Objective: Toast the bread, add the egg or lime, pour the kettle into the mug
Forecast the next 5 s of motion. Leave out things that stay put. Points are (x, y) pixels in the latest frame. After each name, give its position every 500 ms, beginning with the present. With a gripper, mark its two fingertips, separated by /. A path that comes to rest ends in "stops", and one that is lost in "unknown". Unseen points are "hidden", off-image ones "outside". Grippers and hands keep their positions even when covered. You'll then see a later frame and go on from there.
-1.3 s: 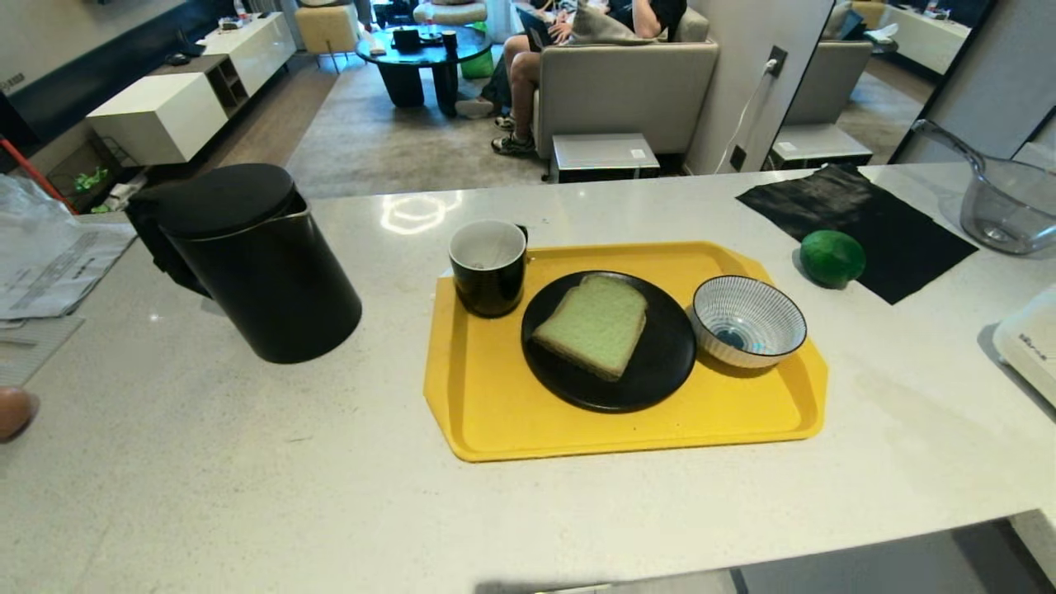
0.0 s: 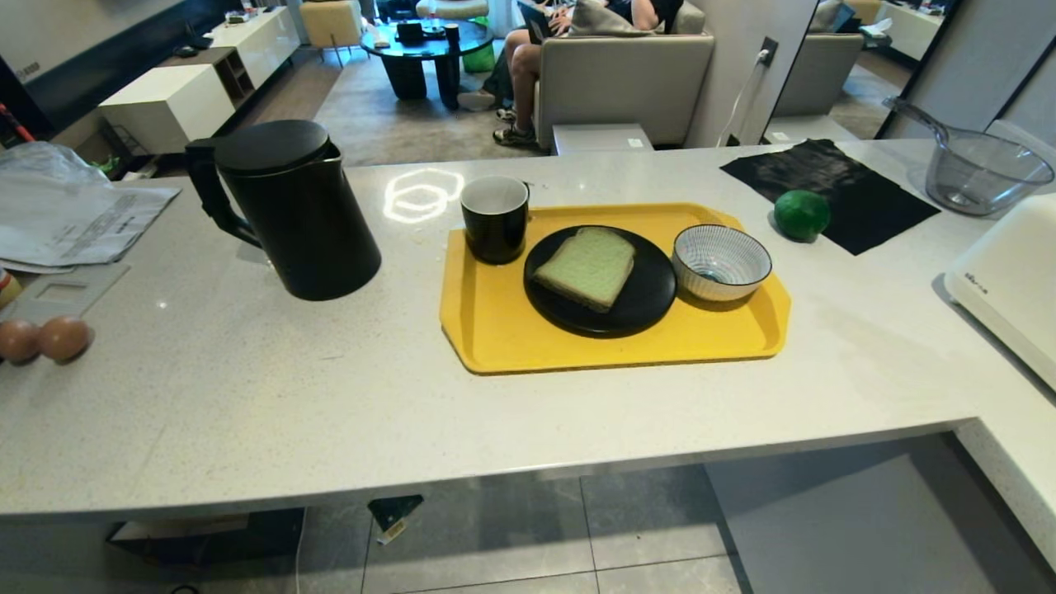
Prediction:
brown egg: hidden hidden hidden (1051, 416) (985, 385) (901, 346) (851, 323) (851, 323) (848, 327) (837, 341) (825, 355)

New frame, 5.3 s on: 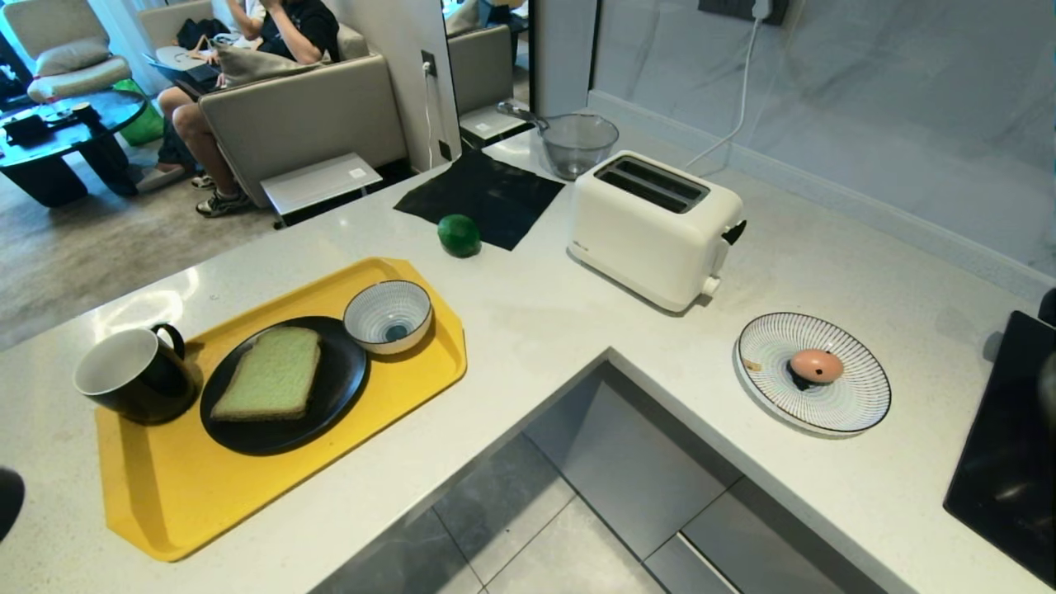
brown egg: (817, 366) (807, 376) (807, 376) (807, 376) (825, 366) (838, 363) stops
robot's right gripper: outside outside outside outside outside outside outside outside outside outside (983, 414)/(984, 412)

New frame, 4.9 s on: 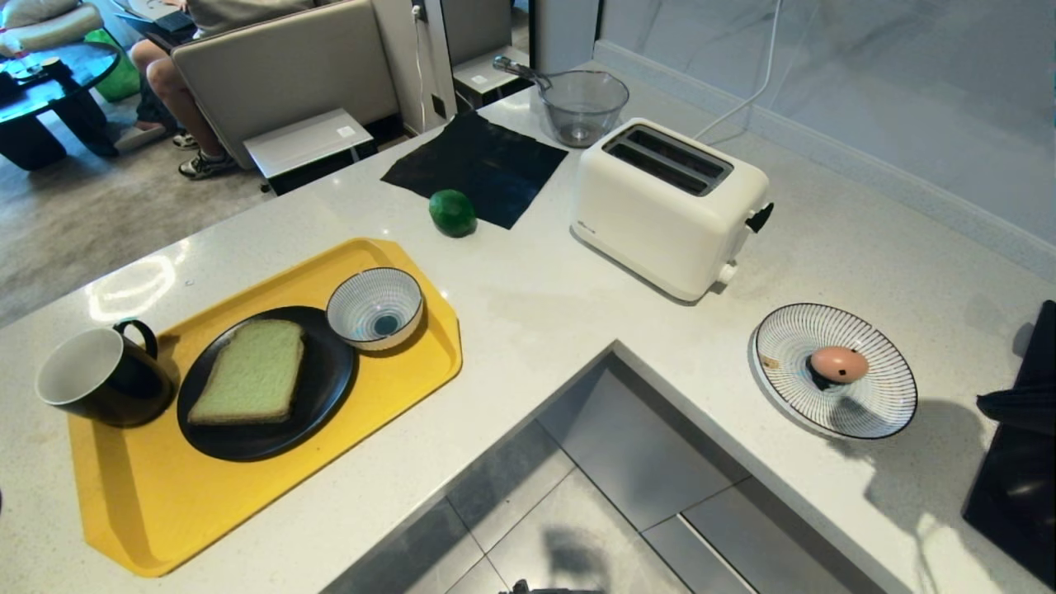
robot's right gripper: (995, 421)/(995, 419) (973, 385)/(974, 384) (917, 418)/(938, 374) (897, 391)/(918, 333) (896, 398)/(916, 334) (877, 410)/(890, 339) (868, 422)/(877, 350) (853, 424)/(862, 353) (846, 413)/(856, 345) (838, 409)/(847, 342) (835, 410)/(845, 343)

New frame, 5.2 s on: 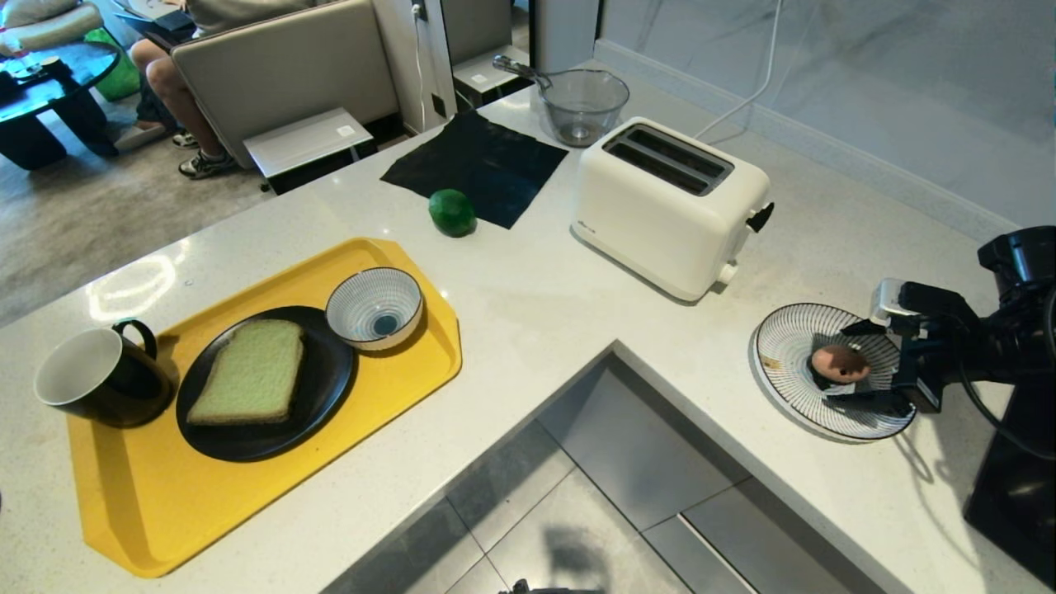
brown egg: (838, 363) (838, 363) (838, 363) (838, 363) (836, 359) (840, 356) (846, 354) (871, 349) (906, 335) (934, 325) (959, 318)
robot's right gripper: (835, 409)/(845, 342) (832, 407)/(842, 341) (833, 407)/(843, 341) (833, 408)/(843, 342) (835, 389)/(840, 357) (832, 387)/(836, 360) (839, 384)/(844, 357) (866, 379)/(872, 352) (899, 366)/(909, 340) (928, 357)/(943, 334) (951, 352)/(970, 333)

